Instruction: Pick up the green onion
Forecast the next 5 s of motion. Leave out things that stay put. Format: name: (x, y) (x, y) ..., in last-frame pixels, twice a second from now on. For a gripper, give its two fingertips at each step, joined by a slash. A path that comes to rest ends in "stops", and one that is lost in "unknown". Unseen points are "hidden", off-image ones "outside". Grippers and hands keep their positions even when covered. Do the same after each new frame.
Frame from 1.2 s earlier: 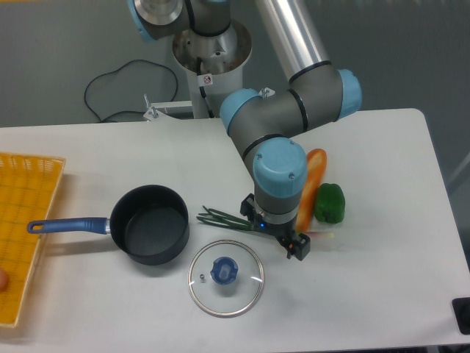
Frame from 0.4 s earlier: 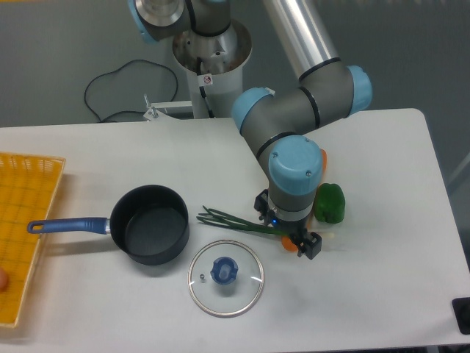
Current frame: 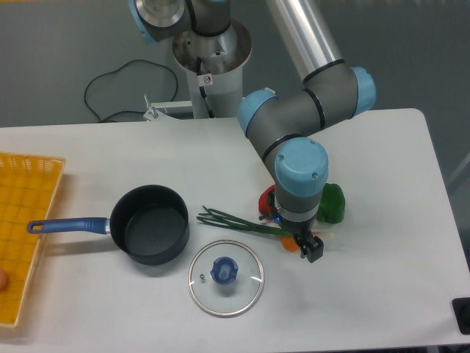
gripper: (304, 254)/(279, 221) (324, 247)/(306, 211) (332, 248)/(315, 214) (328, 246)/(315, 220) (327, 243)/(316, 221) (332, 240)/(321, 218) (339, 242)/(328, 220) stops

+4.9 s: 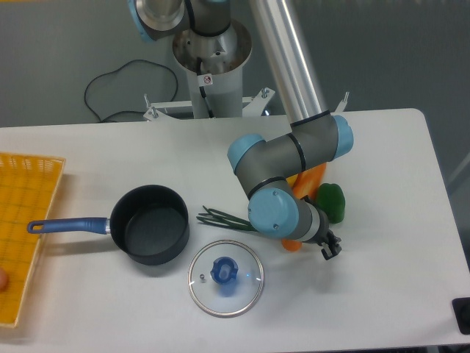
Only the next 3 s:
green onion: (264, 227) (264, 227) (264, 238) (265, 236) (264, 228) (264, 218) (264, 212)
gripper: (338, 241)/(327, 221) (335, 239)/(327, 225) (332, 233)/(331, 231) (333, 230)/(333, 229) (331, 216)/(330, 215) (332, 208)/(331, 207) (331, 194)/(330, 193)

